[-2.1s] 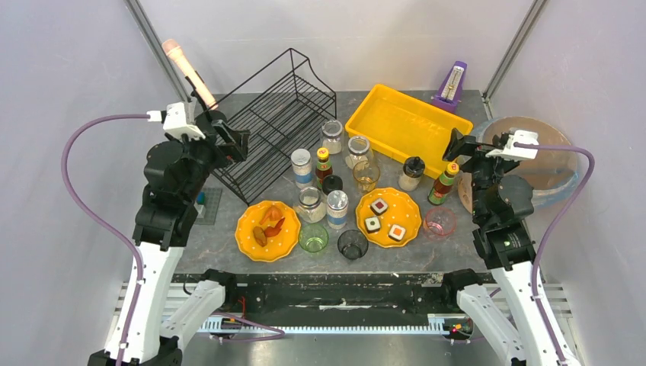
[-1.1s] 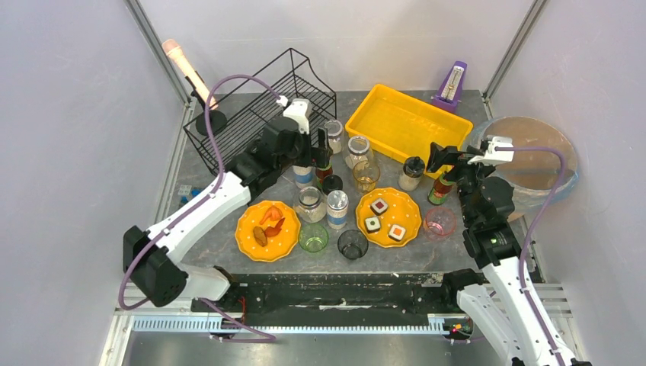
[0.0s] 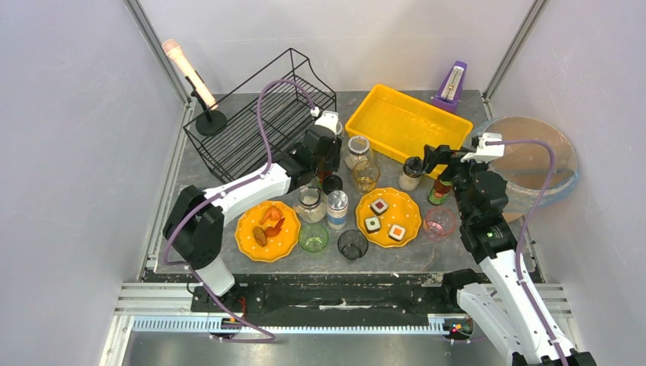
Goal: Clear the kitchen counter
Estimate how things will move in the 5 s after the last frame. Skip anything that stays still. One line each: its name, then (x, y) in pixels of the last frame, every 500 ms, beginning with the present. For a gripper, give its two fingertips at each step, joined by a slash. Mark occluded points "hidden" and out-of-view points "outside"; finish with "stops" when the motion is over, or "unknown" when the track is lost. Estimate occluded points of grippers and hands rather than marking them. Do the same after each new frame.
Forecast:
red-label sauce bottle: (323, 168) (326, 137) (322, 105) (283, 65) (268, 52) (277, 57) (287, 61) (291, 58) stops
robot's left gripper: (320, 153)/(337, 157) (322, 151)/(332, 153) (315, 70)/(328, 72) (269, 39)/(282, 39) (247, 22)/(260, 20) (266, 44)/(277, 42) (273, 47)/(286, 45) (267, 36)/(295, 32) (262, 39)/(292, 37) (282, 92)/(310, 95) (285, 94)/(315, 101)
robot's right gripper: (426, 145)/(459, 147) (431, 150)/(465, 153) (439, 158)/(474, 161) (436, 163)/(471, 165) (433, 161)/(468, 162) (430, 162)/(465, 163) (428, 163)/(462, 164) (428, 165)/(462, 165) (435, 153)/(471, 154) (434, 172)/(463, 178) (436, 176)/(458, 181)

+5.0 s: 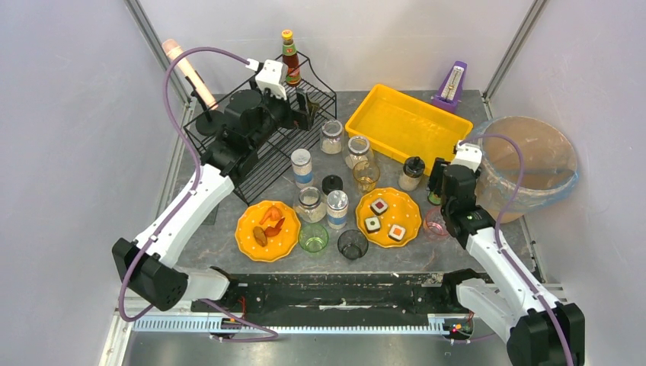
green-label sauce bottle: (443, 183) (443, 184) (442, 174) (430, 154) (400, 152) (378, 162) (374, 164) (364, 166) (315, 105) (273, 54) (273, 61)
robot's left gripper: (287, 95)/(317, 103) (286, 97)/(316, 106) (301, 104)/(329, 116) (334, 124)/(356, 145) (364, 140)/(379, 164) (379, 136)/(395, 160) (384, 142)/(392, 154) (368, 151)/(378, 161) (319, 88)/(332, 94) (264, 33)/(279, 35) (261, 43)/(275, 44)
robot's right gripper: (437, 174)/(459, 179) (444, 166)/(460, 169) (441, 164)/(453, 165) (436, 124)/(449, 122) (394, 133)/(404, 127) (376, 138)/(384, 131) (374, 137)/(382, 131) (377, 127)/(405, 111) (404, 129)/(439, 121) (401, 136)/(435, 127) (397, 137)/(430, 128)

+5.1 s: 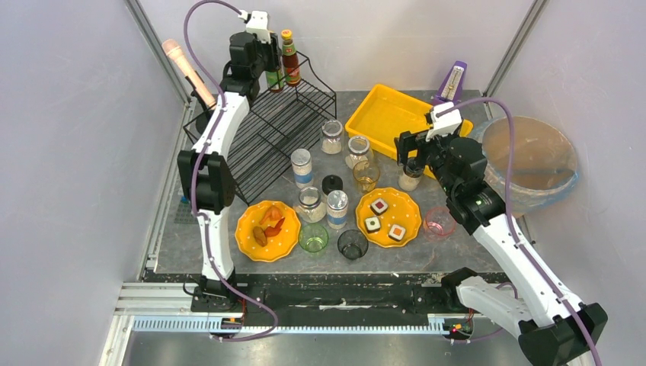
blue-label spice jar: (302, 169) (302, 169) (302, 169) (302, 169) (302, 169) (302, 169) (303, 168) (308, 154) (292, 118) (230, 98) (194, 104)
robot's left gripper: (266, 48)/(280, 49) (269, 49)/(286, 51) (258, 41)/(286, 45) (259, 59)/(290, 62) (291, 141)/(321, 144) (289, 164)/(317, 163) (292, 164)/(313, 161) (298, 160)/(317, 160) (287, 105)/(309, 106) (203, 96)/(225, 89) (173, 100)/(195, 91)
robot's right gripper: (396, 138)/(429, 128) (395, 141)/(427, 131) (395, 143)/(427, 132) (400, 147)/(433, 138) (404, 153)/(437, 146) (405, 155)/(438, 149) (405, 157)/(438, 152) stops

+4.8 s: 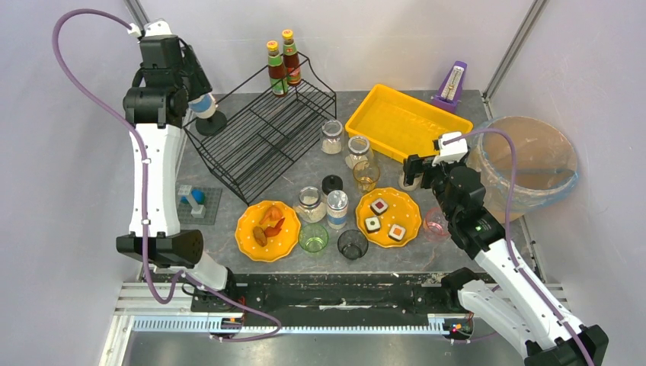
blue-label spice jar: (196, 92) (195, 117) (204, 130) stops
blue-label spice jar: (337, 209) (337, 209) (337, 209) (337, 209) (337, 209) (337, 209) (337, 209) (337, 209) (340, 206) (352, 178) (326, 127)
robot's left gripper: (178, 91)/(201, 82) (183, 119)/(204, 110) (189, 128)/(209, 120) (190, 129)/(210, 120) (181, 131)/(211, 117) (259, 117)/(290, 120) (318, 170)/(341, 187) (327, 189)/(348, 207) (330, 197)/(344, 210) (348, 164)/(364, 177) (316, 112)/(337, 121)

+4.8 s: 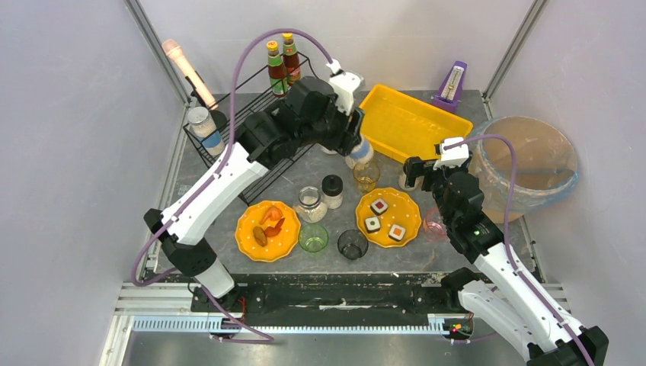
blue-label spice jar: (355, 145) (261, 89) (218, 87) (220, 95) (220, 104) (222, 114) stops
robot's left gripper: (340, 127)/(358, 139) (247, 85)/(270, 87) (203, 82)/(226, 81) (207, 89)/(229, 88) (205, 96)/(227, 95) (211, 105)/(231, 104) (209, 105)/(231, 104) (209, 106)/(229, 103) (204, 102)/(234, 96) (200, 83)/(233, 77) (270, 122)/(300, 126)

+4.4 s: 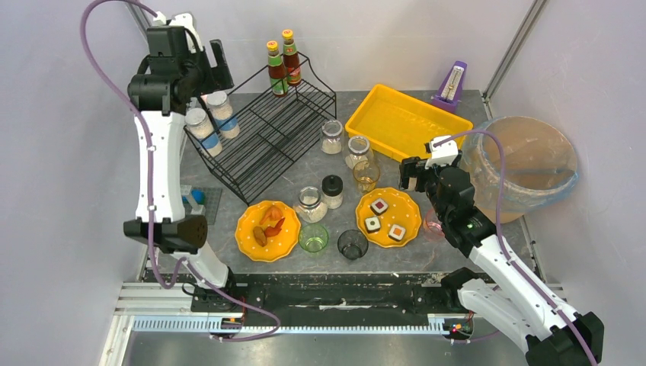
black-lid glass shaker: (332, 191) (332, 191) (332, 191) (332, 191) (332, 191) (333, 152) (322, 104) (305, 87) (316, 85) stops
robot's left gripper: (199, 85)/(231, 78) (264, 113)/(294, 117) (309, 167)/(334, 179) (322, 177)/(344, 190) (326, 181)/(342, 190) (330, 156)/(348, 165) (307, 76)/(328, 82) (294, 78)/(313, 82) (306, 78)/(324, 82) (310, 71)/(332, 76) (310, 75)/(334, 78)

